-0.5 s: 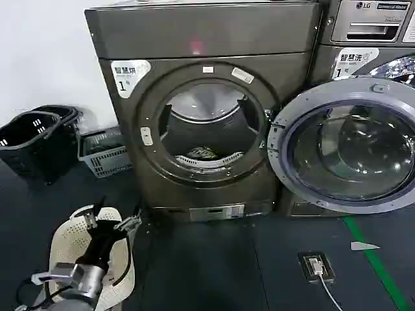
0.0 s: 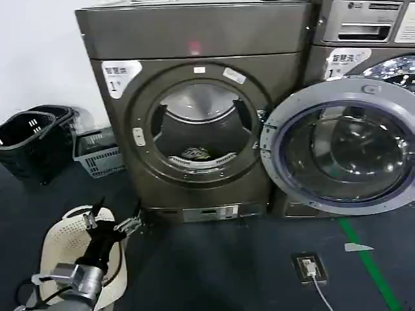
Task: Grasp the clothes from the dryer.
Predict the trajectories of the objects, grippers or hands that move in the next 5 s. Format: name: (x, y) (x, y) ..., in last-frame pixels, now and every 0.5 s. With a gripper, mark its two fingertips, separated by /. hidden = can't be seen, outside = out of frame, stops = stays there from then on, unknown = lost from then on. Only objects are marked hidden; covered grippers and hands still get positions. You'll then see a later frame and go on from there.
yellow-green garment: (195, 154) (184, 154) (173, 155) (162, 156) (162, 162) (162, 170) (161, 180) (161, 187) stops
black two-finger gripper: (104, 196)/(140, 199) (105, 197)/(141, 199) (106, 197)/(142, 199) (107, 194)/(144, 197) (108, 190)/(145, 194) (107, 191)/(145, 194) (107, 192)/(145, 196) (108, 191)/(146, 196) (119, 175)/(153, 181) (143, 157)/(168, 168) (157, 161)/(175, 179)

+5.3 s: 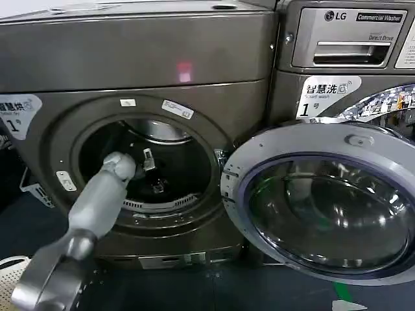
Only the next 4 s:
yellow-green garment: (161, 189) (161, 189) (165, 187) (169, 186) (171, 185) (177, 174) (176, 154) (161, 147) (155, 147)
black two-finger gripper: (159, 170)/(172, 187) (163, 179)/(169, 194) (166, 181)/(172, 192) (169, 183)/(174, 189) (171, 184)/(175, 188) (175, 175)/(179, 178) (170, 151)/(174, 153) (153, 141)/(158, 143) (148, 142)/(153, 143)

